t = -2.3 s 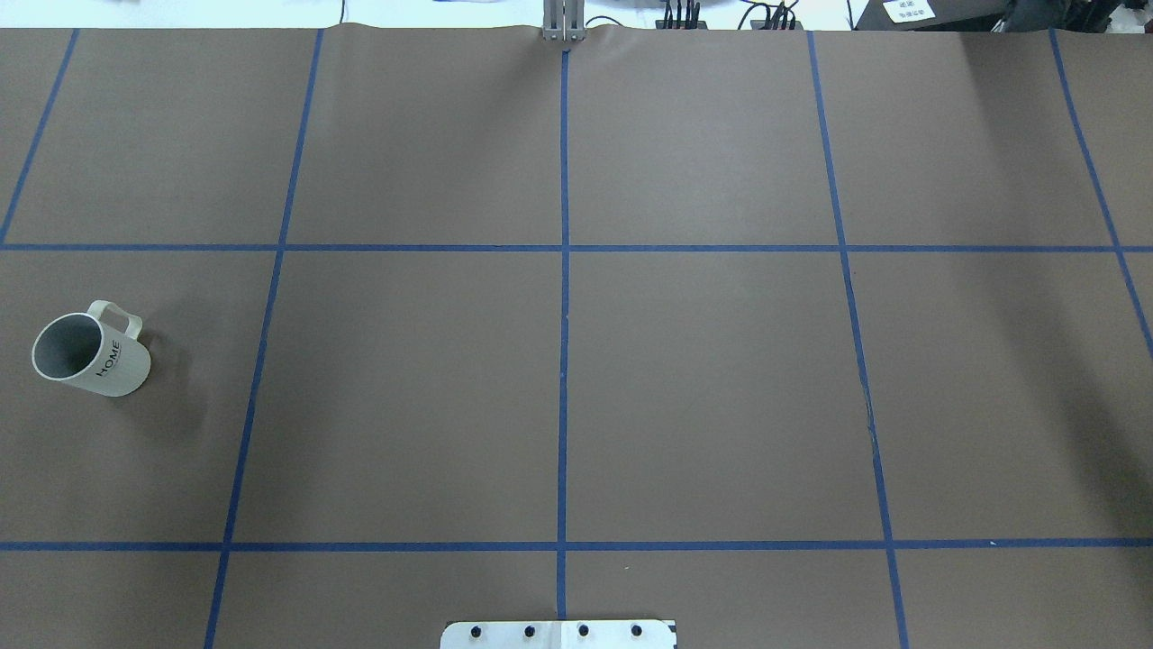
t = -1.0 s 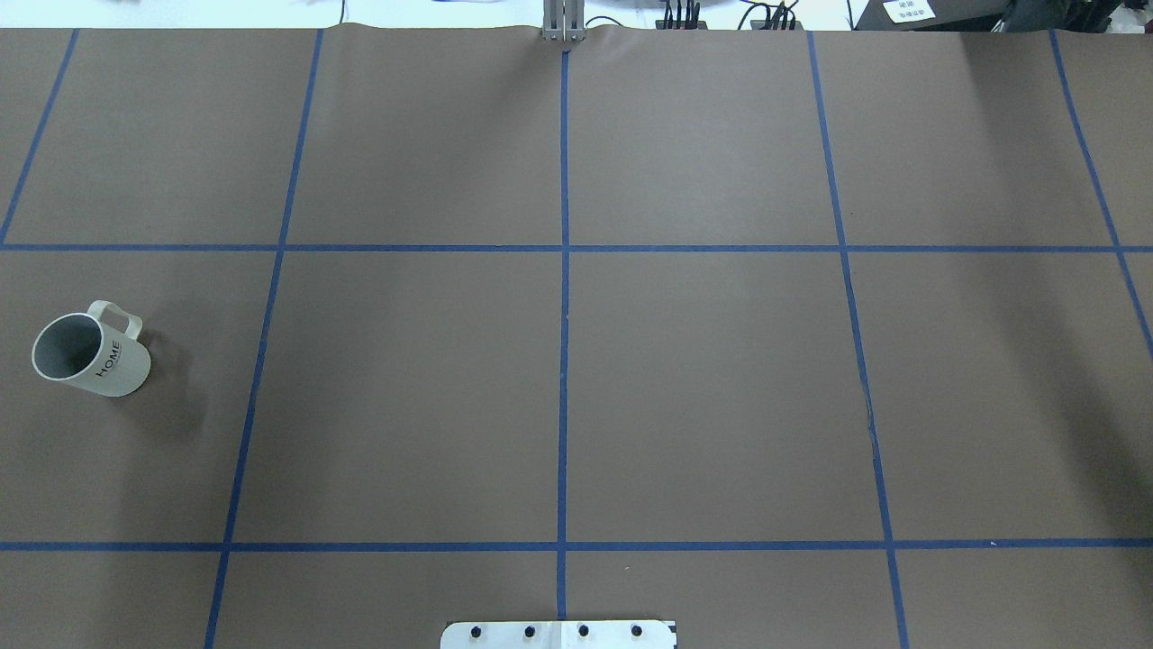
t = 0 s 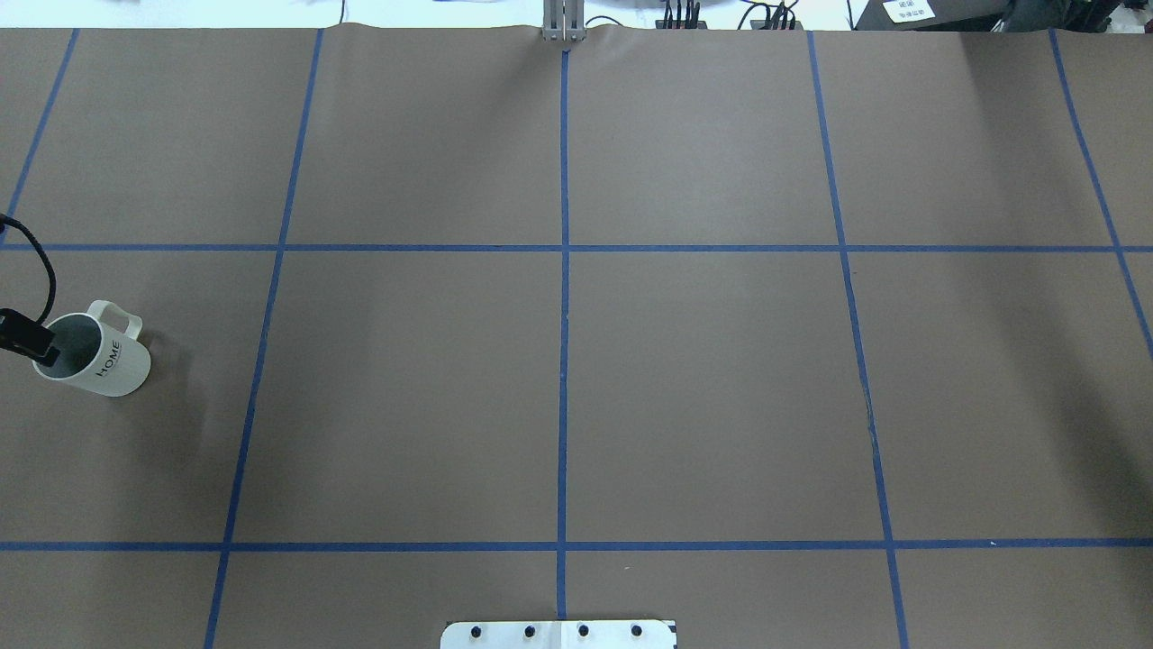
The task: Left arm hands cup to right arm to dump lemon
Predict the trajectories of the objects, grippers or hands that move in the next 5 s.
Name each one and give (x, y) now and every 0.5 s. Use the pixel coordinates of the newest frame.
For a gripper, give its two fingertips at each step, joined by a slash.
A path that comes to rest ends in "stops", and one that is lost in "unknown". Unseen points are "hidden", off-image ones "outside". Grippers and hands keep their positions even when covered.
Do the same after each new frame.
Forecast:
white mug: (92, 352) (92, 352) (112, 343) (144, 322) (201, 274) (248, 235) (308, 213) (381, 197) (479, 173) (542, 189) (597, 216)
yellow-green lemon: hidden hidden hidden hidden hidden hidden (315, 220) (371, 207) hidden hidden (616, 238)
robot's left gripper: outside/(52, 359) outside/(61, 358) (46, 347)/(51, 348) (89, 326)/(92, 326) (153, 278)/(156, 277) (197, 244)/(200, 242) (254, 220)/(257, 218) (341, 205)/(344, 203) (444, 172)/(446, 170) (520, 192)/(523, 190) (578, 223)/(580, 221)
robot's right gripper: outside outside outside outside (1064, 248)/(1114, 218) (932, 243)/(984, 215) (800, 250)/(857, 224) (685, 283)/(747, 249) (589, 335)/(659, 298) (575, 341)/(652, 313) (587, 323)/(665, 303)

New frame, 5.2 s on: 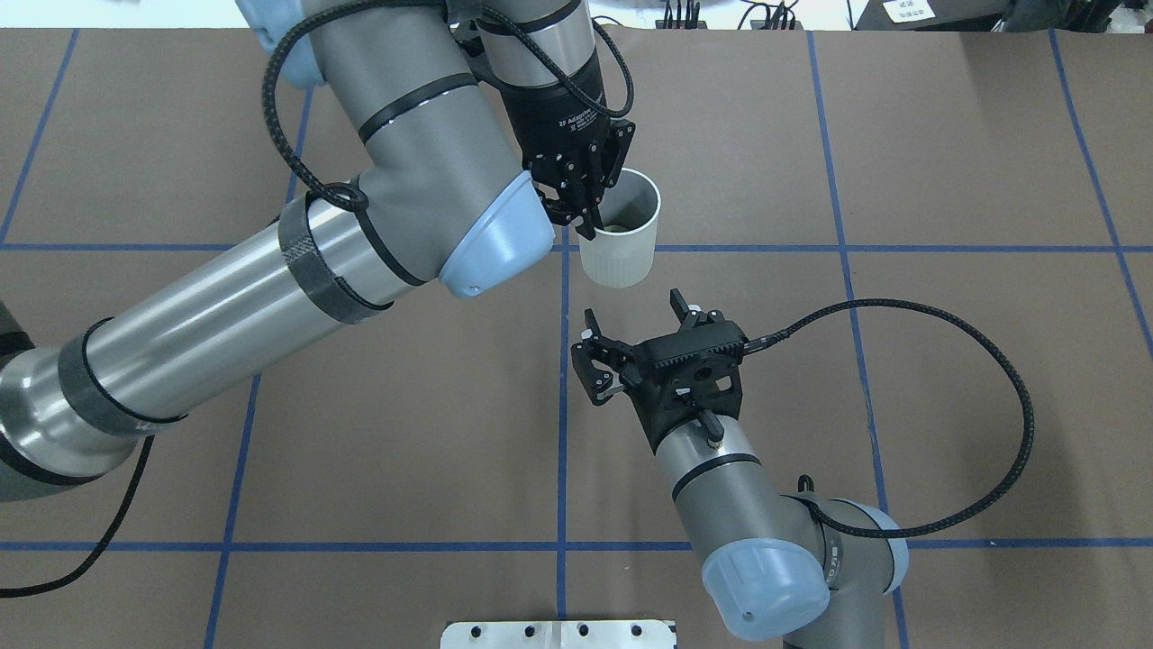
white mug: (618, 227) (626, 240) (633, 245) (636, 247) (637, 247) (640, 247) (645, 243) (714, 238) (873, 242) (1038, 257) (1149, 270)
yellow-green lemon: (616, 238) (623, 249) (629, 252) (632, 254) (634, 255) (638, 256) (641, 254) (647, 251) hidden hidden hidden
robot's left gripper: (588, 232)/(591, 230) (596, 245)/(598, 243) (606, 251)/(608, 249) (608, 254)/(611, 252) (609, 255)/(612, 253) (610, 255)/(614, 251) (578, 228)/(626, 188) (519, 164)/(591, 99) (492, 154)/(563, 92) (488, 153)/(557, 93) (487, 157)/(555, 99)
robot's right gripper: (591, 314)/(669, 296) (603, 292)/(682, 275) (592, 287)/(670, 271) (594, 280)/(671, 265) (597, 274)/(674, 259) (602, 272)/(671, 259) (606, 272)/(674, 258) (651, 267)/(717, 259) (820, 265)/(879, 262) (1007, 274)/(1058, 277) (1151, 282)/outside

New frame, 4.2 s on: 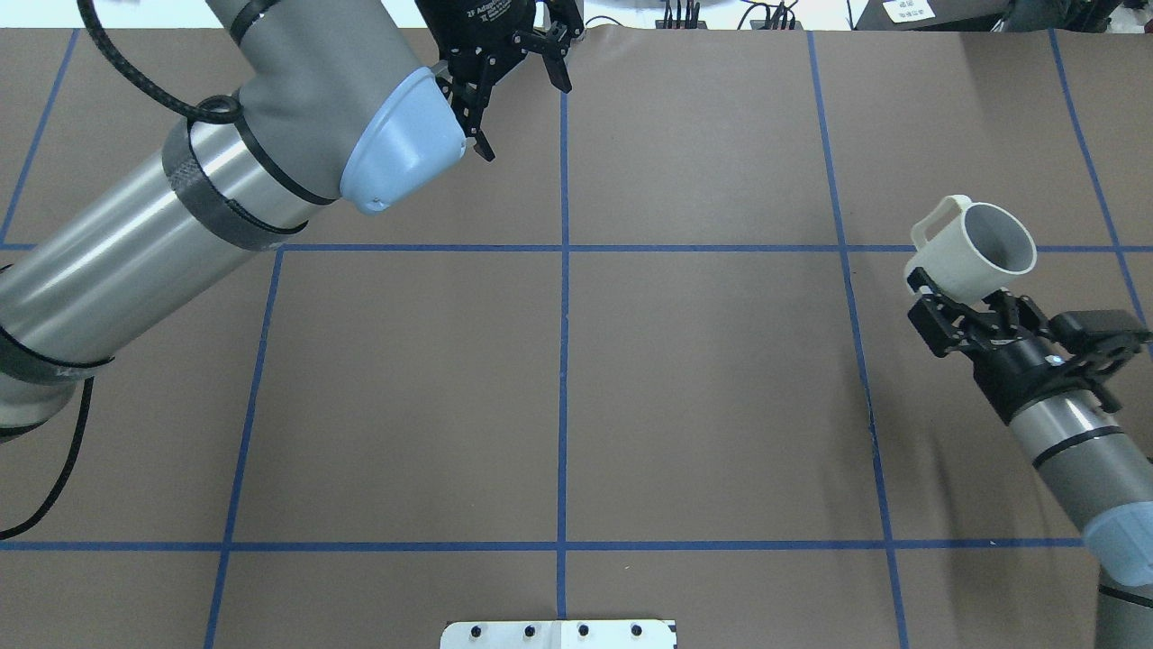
white mug: (969, 249) (1101, 265) hidden hidden hidden hidden hidden hidden hidden hidden hidden
robot's left gripper: (489, 153)/(559, 91) (488, 155)/(556, 96) (487, 159)/(554, 102) (497, 171)/(564, 116) (501, 174)/(568, 119) (503, 167)/(571, 111) (495, 147)/(564, 90) (490, 112)/(561, 50) (495, 93)/(570, 29) (500, 85)/(575, 20) (498, 84)/(574, 21)
robot's right gripper: (917, 271)/(973, 271) (1079, 275)/(1125, 280) outside outside outside outside outside outside outside outside outside

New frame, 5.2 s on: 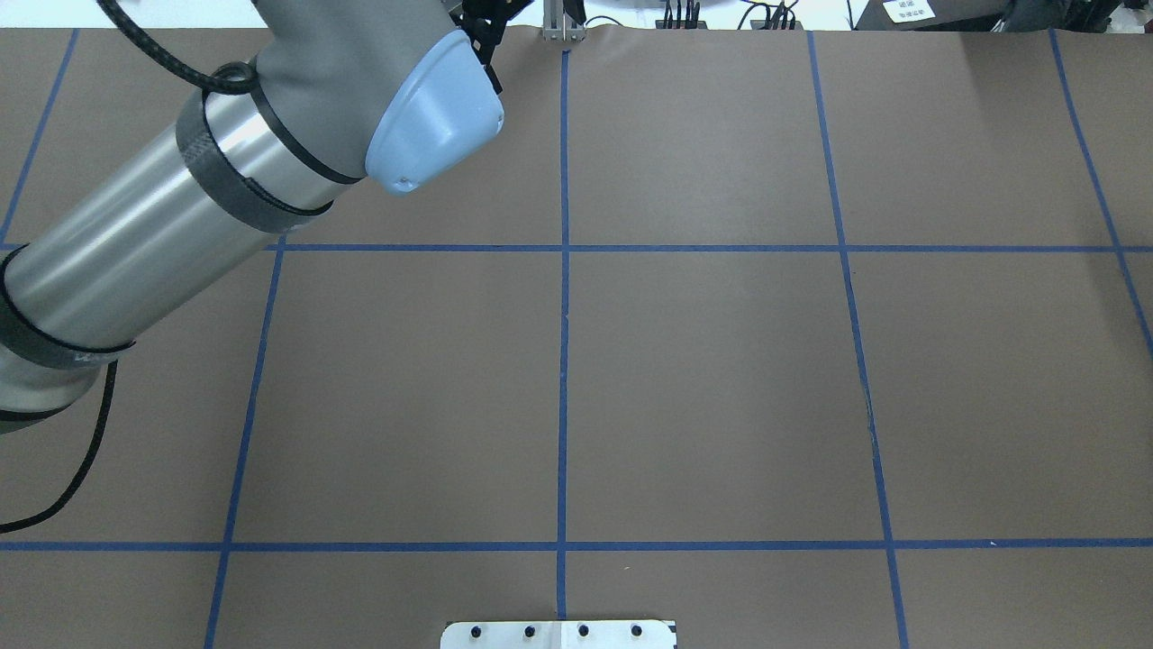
white mug: hidden hidden (1100, 104) (954, 82) (782, 153) (665, 196) (618, 206) (604, 204) (590, 201) stops
robot's left gripper: (496, 84)/(572, 22) (478, 80)/(556, 23) (451, 81)/(529, 30) (435, 69)/(512, 21) (429, 58)/(508, 12) (447, 81)/(528, 37) (500, 163)/(581, 125) (513, 194)/(587, 161) (512, 198)/(579, 169) (519, 199)/(572, 176) (524, 199)/(570, 179)
robot's right gripper: outside outside (1103, 57)/(1077, 127) (889, 78)/(917, 125) (702, 170)/(760, 189) (617, 225)/(682, 227) (568, 227)/(634, 226) (551, 220)/(619, 221) stops

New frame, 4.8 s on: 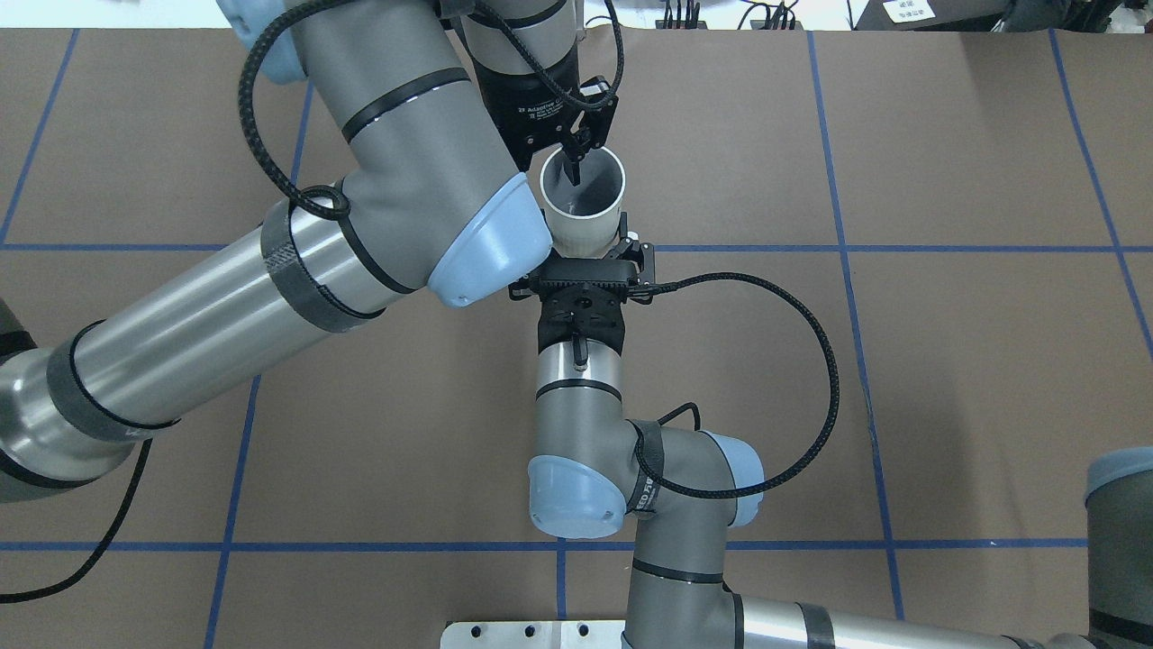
white mug: (582, 200) (585, 198) (588, 195) (589, 195) (592, 184) (592, 171) (497, 183) (340, 241) (185, 280) (99, 323) (76, 348)
robot's left gripper: (522, 199)/(571, 177) (529, 207)/(574, 187) (536, 211)/(573, 195) (544, 209)/(568, 199) (558, 204)/(561, 202) (554, 175)/(558, 174) (462, 176)/(466, 175) (293, 254)/(296, 253) (130, 278)/(133, 278) (34, 325)/(38, 325) (29, 345)/(32, 345)
robot's right gripper: (548, 215)/(618, 217) (548, 215)/(619, 217) (554, 208)/(624, 210) (554, 207)/(625, 210) (553, 210)/(625, 213) (567, 253)/(643, 252) (597, 245)/(670, 242) (684, 178)/(756, 171) (852, 148)/(921, 136) (1033, 165)/(1101, 148) (1133, 185)/outside

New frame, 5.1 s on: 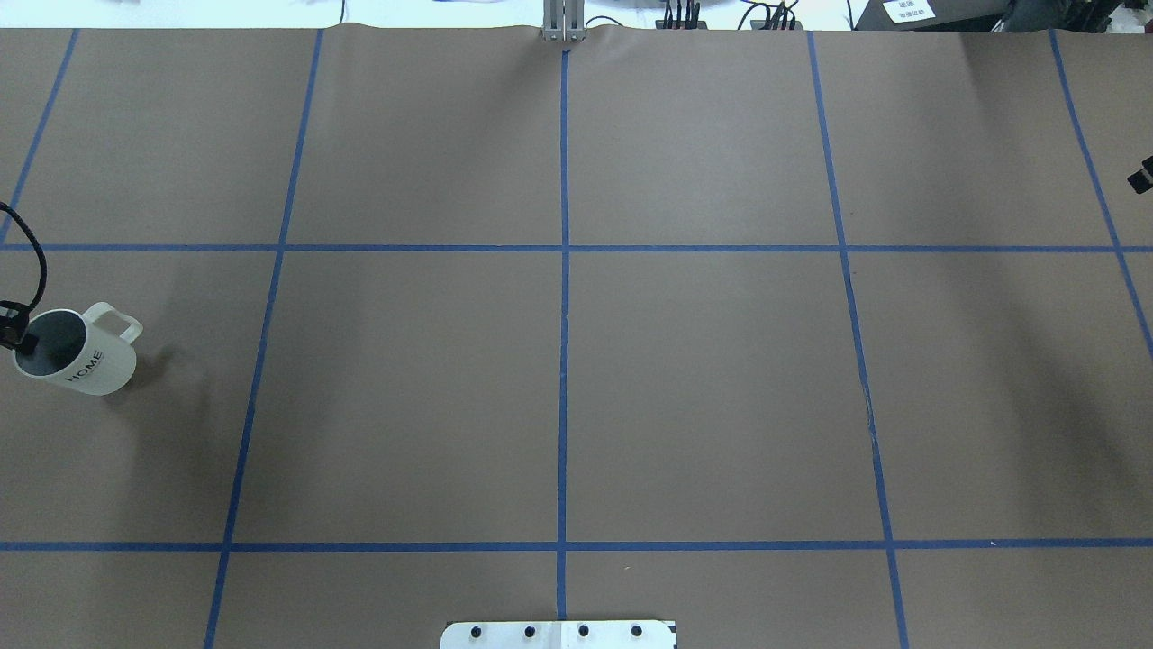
robot's left gripper: (30, 346)/(33, 347) (32, 347)/(41, 348) outside/(39, 316) outside outside outside outside outside outside outside outside
robot's right gripper: (1135, 186)/outside (1139, 188)/outside (1151, 188)/outside outside outside outside outside outside outside outside outside

